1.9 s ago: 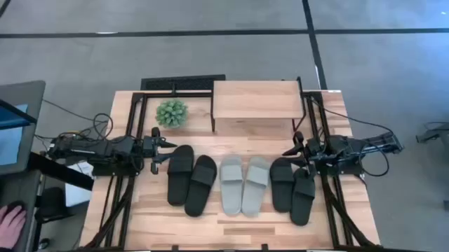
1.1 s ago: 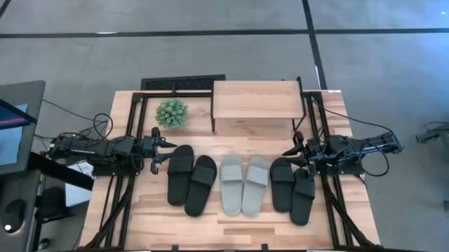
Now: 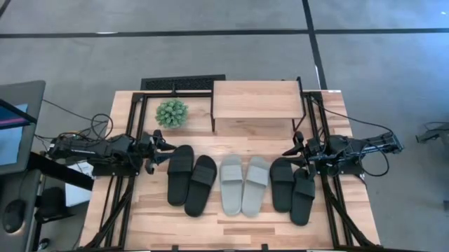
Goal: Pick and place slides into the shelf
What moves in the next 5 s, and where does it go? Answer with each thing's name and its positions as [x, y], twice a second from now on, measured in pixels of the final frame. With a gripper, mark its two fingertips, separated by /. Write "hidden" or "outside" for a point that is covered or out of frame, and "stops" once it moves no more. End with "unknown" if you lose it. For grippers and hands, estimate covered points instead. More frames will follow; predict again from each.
robot's left gripper: [177, 149]/[176, 155] [175, 136]/[175, 138] [175, 136]/[174, 137] [166, 143]/[161, 145] [172, 133]/[169, 136] [173, 147]/[168, 151] [186, 167]/[182, 172] [180, 169]/[180, 173] [183, 187]/[183, 191] [182, 196]/[182, 200] [177, 184]/[177, 190]
robot's right gripper: [283, 159]/[282, 155] [284, 158]/[283, 154] [291, 141]/[289, 140] [302, 129]/[299, 127] [297, 126]/[295, 123] [288, 140]/[285, 136] [283, 148]/[281, 142] [285, 148]/[285, 142] stops

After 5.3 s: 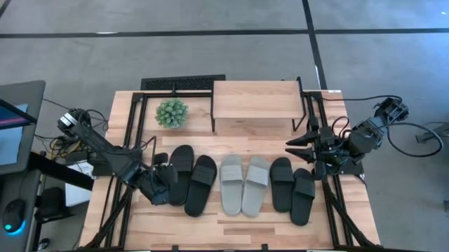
black slide sandal: [180, 175] [180, 175] [180, 175] [180, 175] [180, 175] [180, 175] [182, 174] [183, 173] [188, 167] [209, 138] [228, 111]
robot's left gripper: [175, 178]/[175, 183] [175, 176]/[176, 181] [181, 168]/[181, 173] [182, 170]/[182, 175] [181, 172]/[182, 178] [178, 165]/[179, 174] [179, 161]/[180, 169] [179, 161]/[179, 162] [184, 154]/[184, 154] [207, 130]/[207, 130] [224, 93]/[224, 93]
robot's right gripper: [286, 149]/[285, 144] [286, 149]/[285, 144] [285, 150]/[285, 145] [285, 150]/[285, 145] [285, 153]/[284, 148] [285, 155]/[284, 150] [285, 155]/[284, 150] [285, 155]/[284, 150] [285, 155]/[284, 150] [289, 156]/[289, 151] [296, 156]/[294, 151]

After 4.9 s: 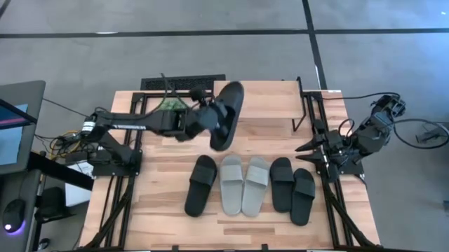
black slide sandal: [227, 115] [234, 95] [234, 93] [231, 93] [229, 92] [228, 94] stops
robot's left gripper: [223, 99]/[223, 99] [234, 78]/[234, 78] [231, 83]/[231, 83] [228, 77]/[228, 77] [228, 76]/[228, 76] [227, 83]/[227, 83] [224, 85]/[224, 86] [225, 86]/[225, 88] [226, 86]/[226, 91] [225, 85]/[225, 93] [227, 82]/[227, 91]
robot's right gripper: [295, 157]/[294, 151] [295, 150]/[294, 145] [294, 146]/[294, 141] [293, 148]/[293, 143] [291, 150]/[291, 145] stops

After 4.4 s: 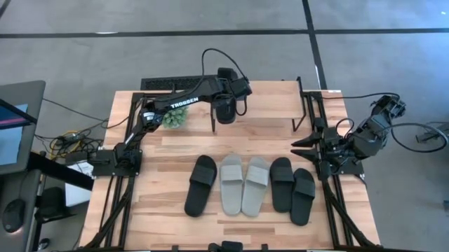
robot's left gripper: [225, 85]/[225, 93] [227, 84]/[227, 92] [224, 85]/[225, 94] [209, 117]/[209, 127] [186, 125]/[188, 136] [156, 125]/[160, 135] [160, 134]/[163, 144] [160, 132]/[163, 142] stops
robot's right gripper: [291, 150]/[291, 145] [291, 151]/[291, 146] [291, 151]/[291, 146] [287, 149]/[288, 144] [261, 162]/[261, 157] [220, 177]/[221, 169] [202, 192]/[203, 182] [199, 186]/[201, 177] [201, 187]/[203, 178] [204, 181]/[206, 173] [206, 174]/[206, 173]

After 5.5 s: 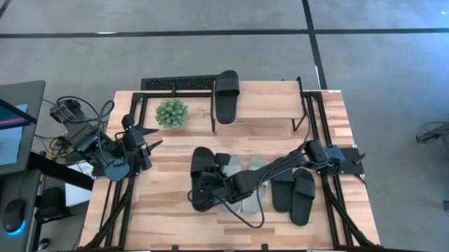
black slide sandal: [203, 179] [218, 166] [249, 149] [265, 128] [266, 112] [256, 97] [252, 95] [248, 95] stops
robot's left gripper: [160, 130]/[164, 140] [160, 128]/[164, 138] [159, 124]/[164, 133] [158, 121]/[164, 130] [158, 119]/[164, 128] [159, 120]/[165, 128] [156, 116]/[164, 123] stops
robot's right gripper: [205, 167]/[205, 167] [224, 152]/[224, 152] [253, 136]/[253, 136] [270, 116]/[270, 116] [271, 100]/[271, 100] [260, 86]/[260, 86] [254, 84]/[254, 84] [249, 88]/[249, 88] [250, 94]/[250, 91] [250, 97]/[252, 90] [253, 98]/[254, 89]

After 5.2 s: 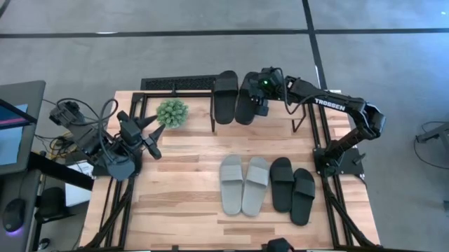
robot's left gripper: [159, 116]/[166, 123] [162, 119]/[169, 126] [162, 119]/[169, 126] [162, 119]/[169, 126] [162, 119]/[169, 126] [162, 119]/[169, 126] [162, 119]/[169, 126] [162, 120]/[170, 127] [183, 144]/[188, 153] [205, 155]/[207, 165] [220, 170]/[219, 180]
robot's right gripper: [252, 96]/[254, 88] [254, 90]/[255, 87] [252, 90]/[253, 90] [251, 92]/[251, 91] [251, 96]/[252, 90] [252, 96]/[253, 87] [249, 93]/[251, 84] [254, 92]/[257, 83] [266, 130]/[268, 121] [271, 165]/[272, 157] [273, 178]/[276, 170]

